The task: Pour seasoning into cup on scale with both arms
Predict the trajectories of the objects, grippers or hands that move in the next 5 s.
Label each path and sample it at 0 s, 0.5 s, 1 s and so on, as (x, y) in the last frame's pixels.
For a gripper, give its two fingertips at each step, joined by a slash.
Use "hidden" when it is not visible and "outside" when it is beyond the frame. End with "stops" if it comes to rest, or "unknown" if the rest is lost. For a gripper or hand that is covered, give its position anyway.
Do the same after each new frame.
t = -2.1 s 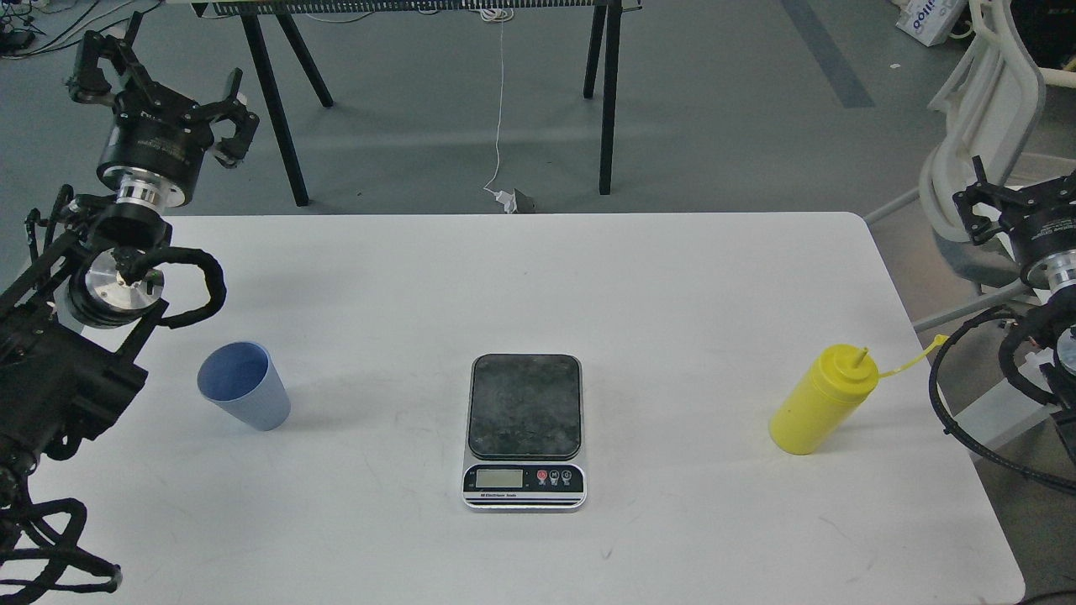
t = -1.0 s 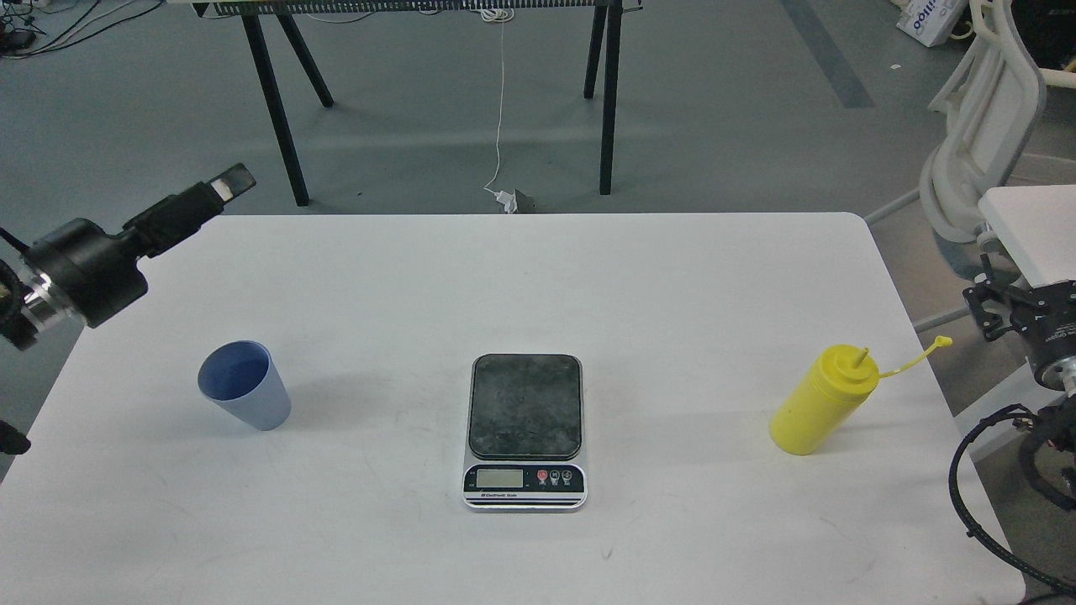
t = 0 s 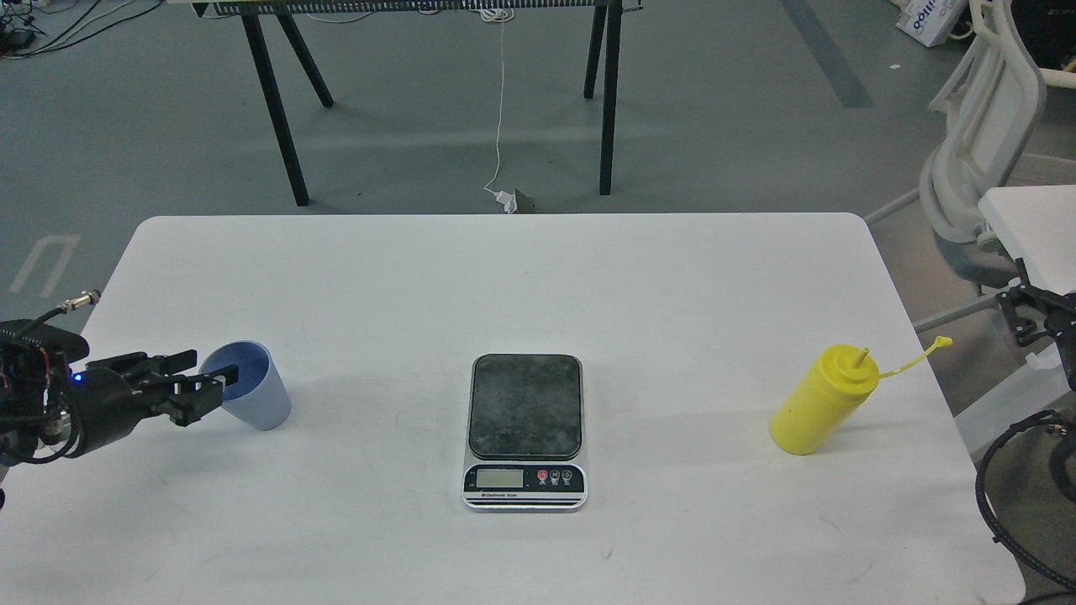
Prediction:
blue plastic cup: (244, 385) (288, 362) (397, 299) (508, 374) (526, 384) stops
yellow squeeze bottle: (826, 398) (826, 398) (826, 398) (826, 398) (826, 398) (826, 398) (826, 398) (825, 398) (822, 395) (819, 391) (819, 338)
robot's left gripper: (237, 372)/(215, 363) (244, 354)/(240, 352) (388, 260)/(384, 257) (525, 363)/(522, 357) (533, 367)/(519, 347) (562, 316)/(522, 276) outside/(424, 50) outside/(239, 17) outside/(254, 45) stops
robot's right gripper: outside/(1031, 258) outside/(1034, 262) outside/(1048, 272) outside/(1068, 277) outside/(1068, 278) outside/(1069, 280) outside/(1042, 336) (998, 456)/(912, 473) (892, 421)/(816, 439) (850, 387)/(785, 402) (821, 334)/(792, 341)

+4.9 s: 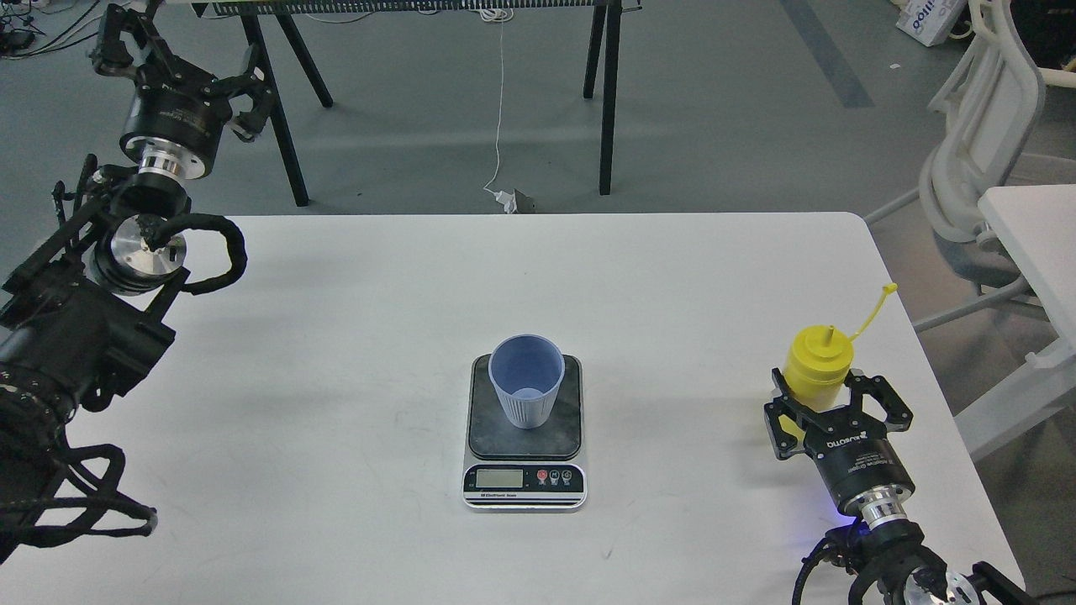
yellow squeeze bottle: (814, 380) (803, 231) (665, 190) (553, 216) (535, 232) (536, 216) (672, 232) (809, 249) (827, 321) (835, 353) (843, 384)
robot's left gripper: outside/(253, 46) outside/(247, 44) outside/(241, 44) outside/(241, 48) outside/(233, 43) outside/(237, 37) outside/(238, 29) (152, 20)/(242, 69) (156, 35)/(245, 83) stops
robot's right gripper: (823, 353)/(792, 361) (825, 180)/(799, 197) (615, 193)/(619, 205) (520, 232)/(535, 227) (498, 285)/(512, 274) (507, 243)/(520, 236) (710, 149)/(708, 164) (812, 209)/(793, 224) (833, 346)/(812, 354) (838, 349)/(800, 363) (874, 347)/(802, 371)

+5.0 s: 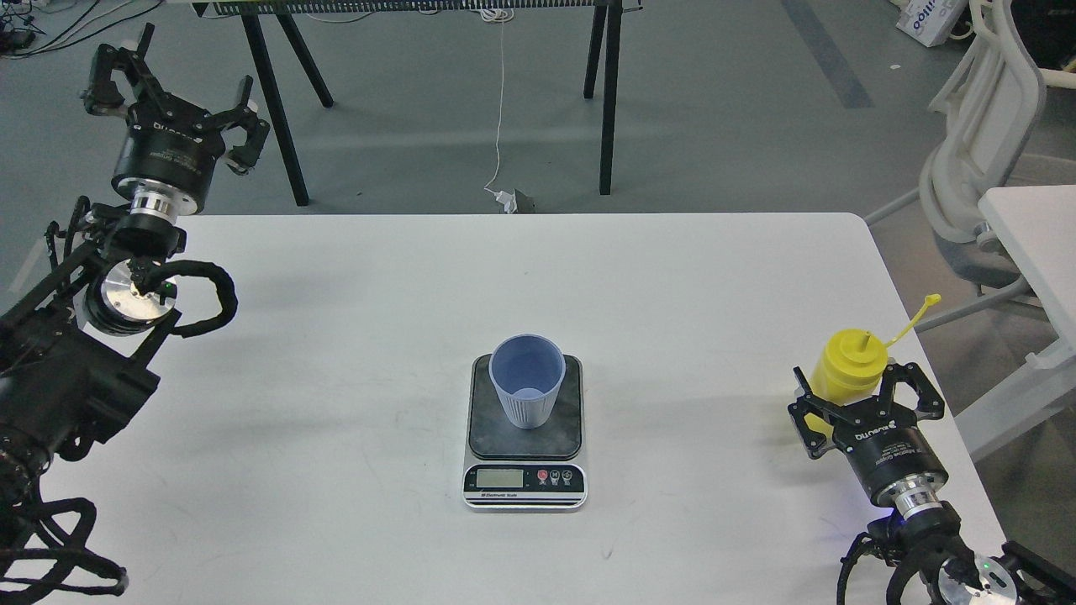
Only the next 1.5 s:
yellow squeeze bottle: (842, 383) (856, 400) stops
robot's right gripper: (874, 346)/(801, 370) (910, 421)/(836, 449) (1074, 299)/(978, 329) (1028, 126)/(931, 162)

